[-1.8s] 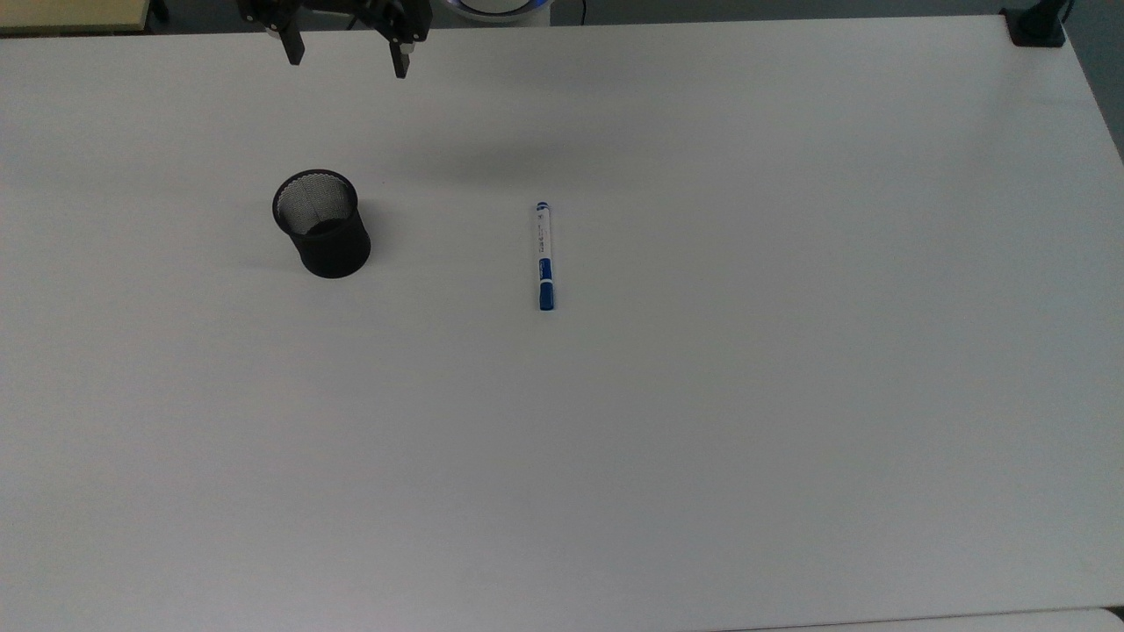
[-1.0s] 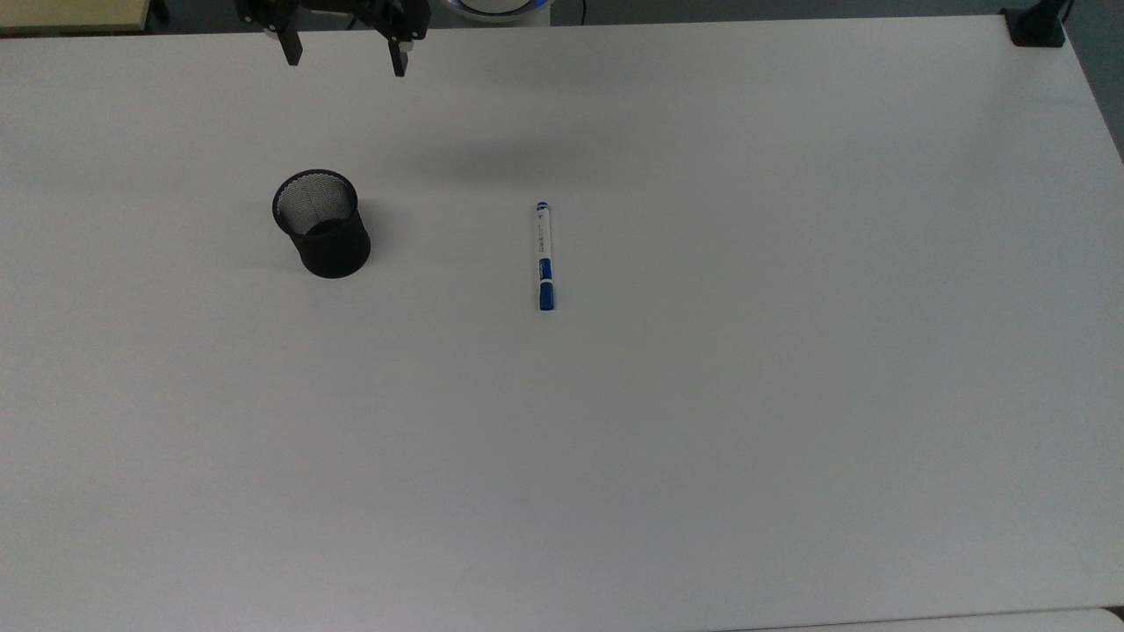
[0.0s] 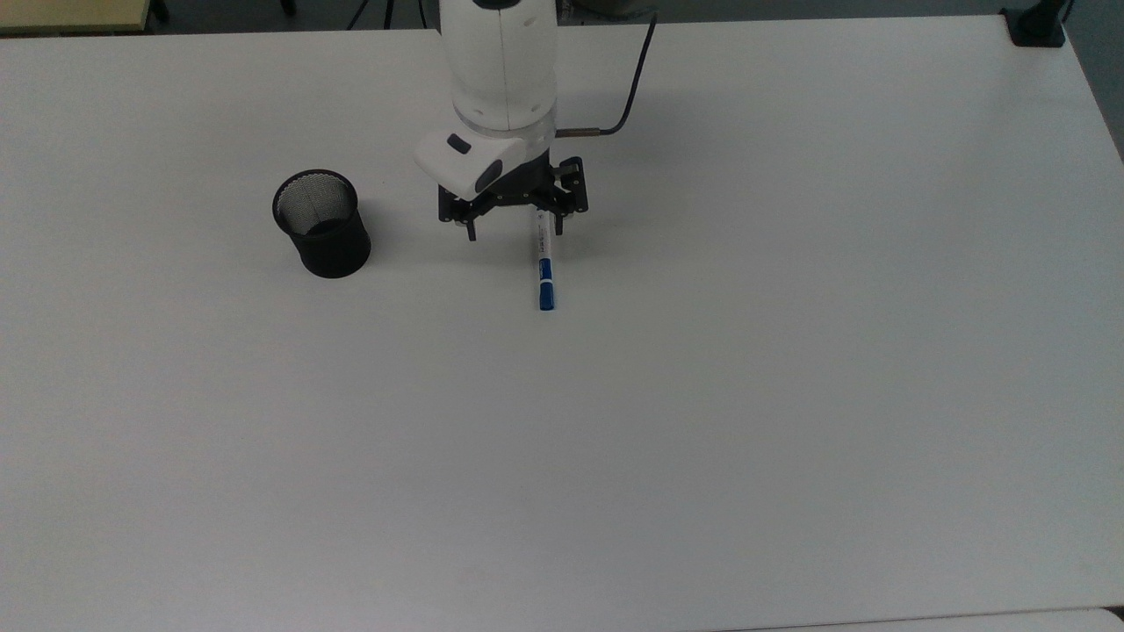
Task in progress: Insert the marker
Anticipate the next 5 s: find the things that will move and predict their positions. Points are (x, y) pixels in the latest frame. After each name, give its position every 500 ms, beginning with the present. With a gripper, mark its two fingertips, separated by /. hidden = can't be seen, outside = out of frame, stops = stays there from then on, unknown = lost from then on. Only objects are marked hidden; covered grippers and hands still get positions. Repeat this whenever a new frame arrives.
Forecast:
blue and white marker: (544, 256) (544, 256) (544, 256) (542, 258) (455, 222) (297, 175) (284, 201) (321, 222) stops
gripper: (476, 237)/(555, 233) (492, 284)/(565, 290) (506, 293)/(567, 299) (533, 302)/(547, 304) (465, 271)/(481, 274) (269, 179)/(288, 183) (251, 225)/(269, 229) (260, 230)/(287, 236) (232, 212)/(310, 229) (218, 179)/(306, 206) (218, 179)/(306, 206)

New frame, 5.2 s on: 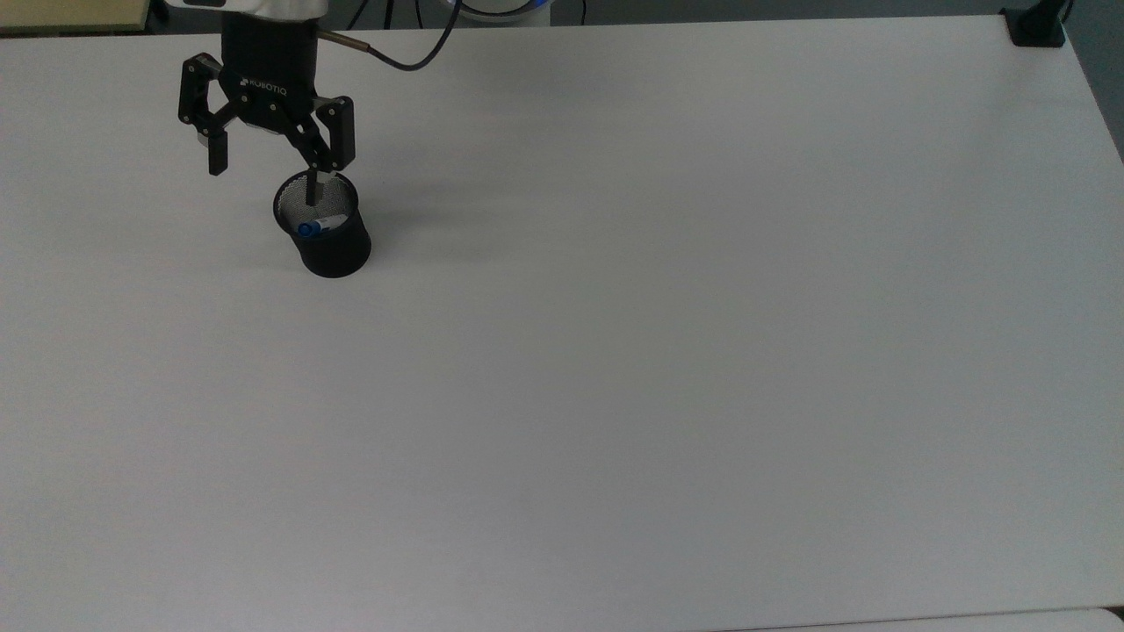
gripper: (218, 179)/(306, 206) (229, 172)/(314, 200) (229, 172)/(314, 200) (250, 160)/(331, 189) (263, 155)/(342, 183) (263, 155)/(342, 183) (263, 155)/(342, 183) (278, 139)/(355, 167) (314, 56)/(404, 81) stops

